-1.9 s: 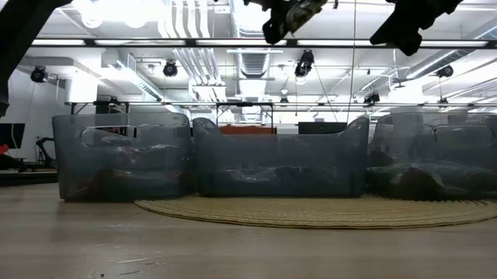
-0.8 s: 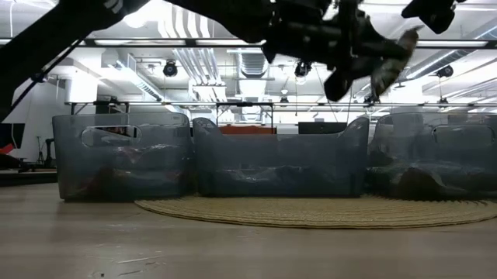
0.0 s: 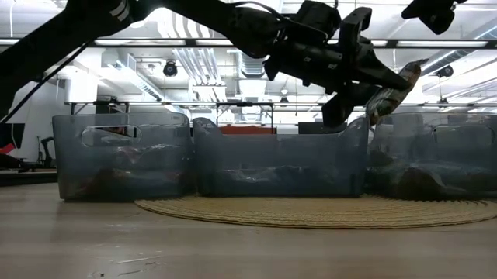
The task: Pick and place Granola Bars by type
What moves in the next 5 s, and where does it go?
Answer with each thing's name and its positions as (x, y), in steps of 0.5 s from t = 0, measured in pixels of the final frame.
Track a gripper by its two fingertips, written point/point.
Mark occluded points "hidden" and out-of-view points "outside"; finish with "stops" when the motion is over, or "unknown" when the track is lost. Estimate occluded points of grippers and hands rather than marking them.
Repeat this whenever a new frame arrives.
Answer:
blue and orange granola bar: (396, 91) (398, 110) (404, 121) (412, 130) (415, 134) stops
robot's left gripper: (399, 88)/(402, 79) (397, 94)/(404, 72) (396, 93)/(405, 67) (391, 99)/(400, 74) (388, 105)/(398, 84) (382, 112)/(393, 97) (379, 119)/(390, 105) (376, 126)/(387, 114) (381, 123)/(393, 111) (381, 121)/(394, 111) (386, 118)/(400, 107)

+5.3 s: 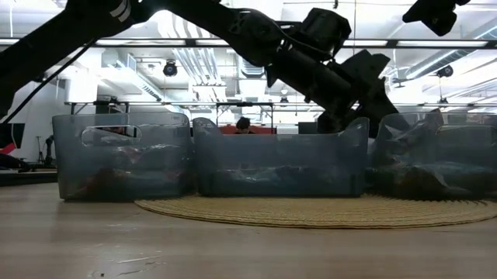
robot's left gripper: (388, 129)/(402, 119) (388, 129)/(402, 119) (387, 136)/(402, 126) (392, 135)/(402, 127) (397, 130)/(397, 130) (398, 89)/(398, 89) (375, 2)/(375, 2) outside outside outside outside
robot's right gripper: (403, 20)/(403, 20) (403, 20)/(403, 20) (403, 20)/(403, 20) (403, 20)/(403, 20) (403, 20)/(403, 21) (403, 20)/(403, 21) (415, 42)/(415, 42) (421, 53)/(419, 57) (430, 63)/(421, 80) (445, 79)/(425, 96) (445, 96)/(425, 111)

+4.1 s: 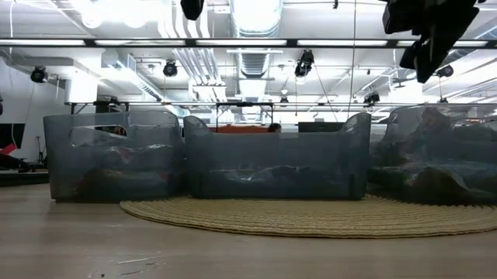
robot's right gripper: (433, 64)/(422, 82) (448, 86)/(427, 102) (446, 98)/(426, 112) (452, 110)/(432, 123) (442, 117)/(436, 120) (442, 116)/(442, 116) (417, 76)/(417, 76) (415, 78)/(409, 86) (428, 110)/(406, 126) (432, 125)/(408, 139) (435, 137)/(414, 148)

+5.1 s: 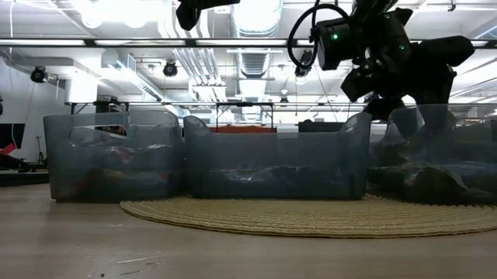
blue and orange granola bar: (426, 136) (425, 140) (424, 138) (422, 96) (447, 53) (440, 67) (413, 122) (429, 166) stops
robot's left gripper: outside outside outside outside outside outside outside outside outside (217, 1)/(217, 1) (199, 5)/(199, 5)
robot's right gripper: (436, 138)/(415, 149) (443, 144)/(429, 151) (446, 142)/(440, 145) (426, 101)/(420, 105) (462, 71)/(450, 77) (438, 87)/(427, 91) (420, 86)/(401, 90) (420, 83)/(388, 91) (350, 79)/(350, 80) (294, 78)/(294, 78) (279, 79)/(279, 79)

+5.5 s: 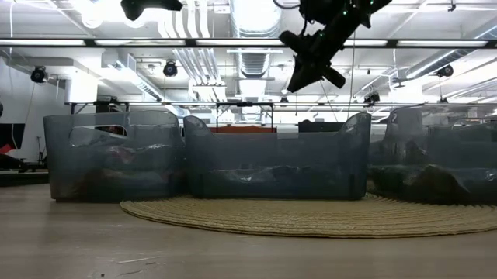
robot's left gripper: (182, 8)/(182, 8) (170, 22)/(170, 22) stops
robot's right gripper: (288, 91)/(289, 92) (269, 120)/(280, 128) (265, 135)/(283, 142) (255, 131)/(270, 139) (269, 149)/(286, 153) (274, 164)/(291, 167) (275, 167)/(292, 170) (282, 174)/(300, 176) (284, 175)/(297, 177) (288, 176)/(291, 176) (288, 175)/(290, 175)

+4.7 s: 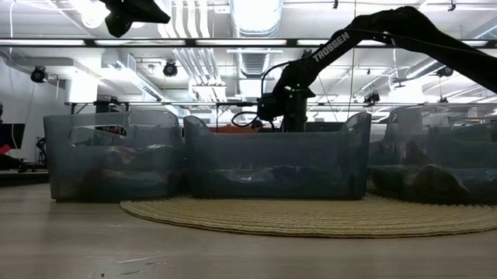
wrapped granola bar: hidden hidden hidden (307, 76) (318, 50) (330, 21) hidden hidden hidden hidden (433, 46)
robot's right gripper: (288, 176)/(291, 176) (288, 172)/(290, 173) (285, 155)/(287, 155) (297, 105)/(299, 106) (306, 47)/(308, 48) (334, 6)/(334, 9) outside outside outside (423, 2)/(418, 6) (431, 63)/(427, 67)

